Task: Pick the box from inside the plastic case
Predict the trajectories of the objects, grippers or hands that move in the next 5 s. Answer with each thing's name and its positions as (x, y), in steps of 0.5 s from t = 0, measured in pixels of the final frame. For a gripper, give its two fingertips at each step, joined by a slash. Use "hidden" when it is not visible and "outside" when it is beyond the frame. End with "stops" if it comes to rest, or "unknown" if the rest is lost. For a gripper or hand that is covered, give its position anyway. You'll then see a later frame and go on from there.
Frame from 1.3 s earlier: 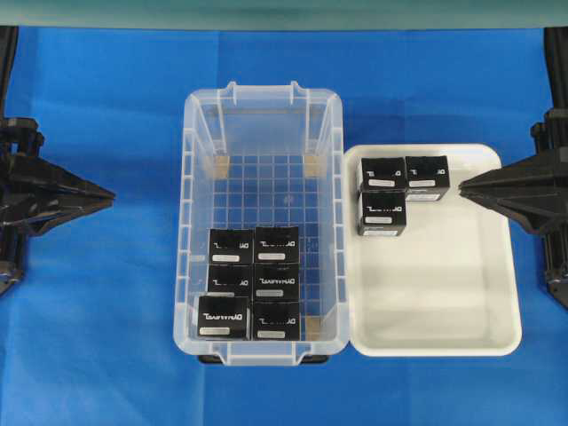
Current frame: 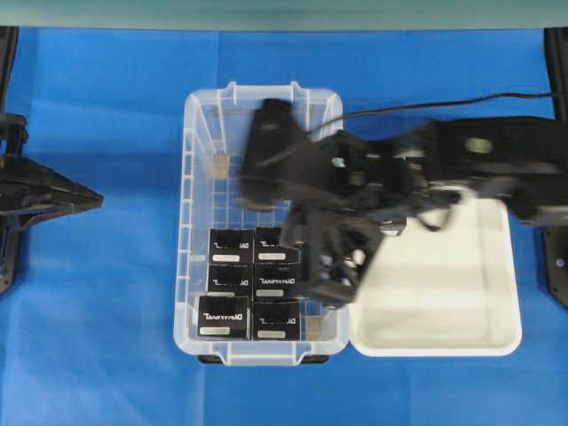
black Dynamixel box: (223, 317) (223, 317) (223, 317) (223, 317) (223, 317) hidden hidden hidden hidden (443, 220) (449, 227)
robot's right gripper: (282, 245)/(283, 240) (240, 279)/(242, 248) (226, 312)/(228, 254) (219, 344)/(222, 286) (207, 349)/(212, 292) (224, 335)/(227, 278) (222, 317)/(224, 270) (225, 277)/(228, 236) (286, 211)/(283, 164) (430, 243)/(423, 195) (454, 255)/(452, 214)

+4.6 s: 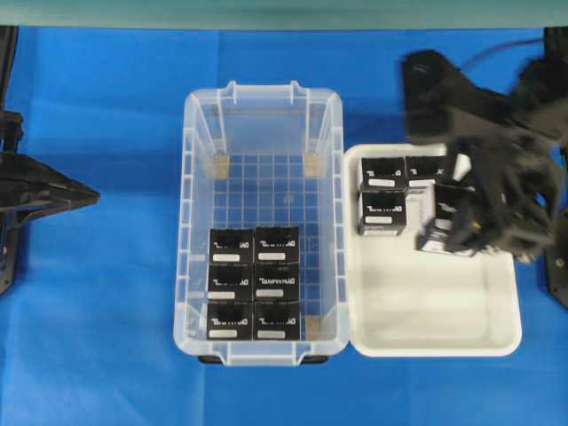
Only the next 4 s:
black Dynamixel box: (443, 220) (451, 229) (446, 229) (437, 227) (428, 224) stops
robot's right gripper: (447, 250)/(440, 203) (454, 256)/(452, 216) (432, 255)/(431, 218) (421, 242)/(421, 206) (421, 244)/(421, 204) (419, 243)/(418, 191) (419, 232)/(417, 177) (407, 187)/(416, 123) (459, 188)/(464, 116)

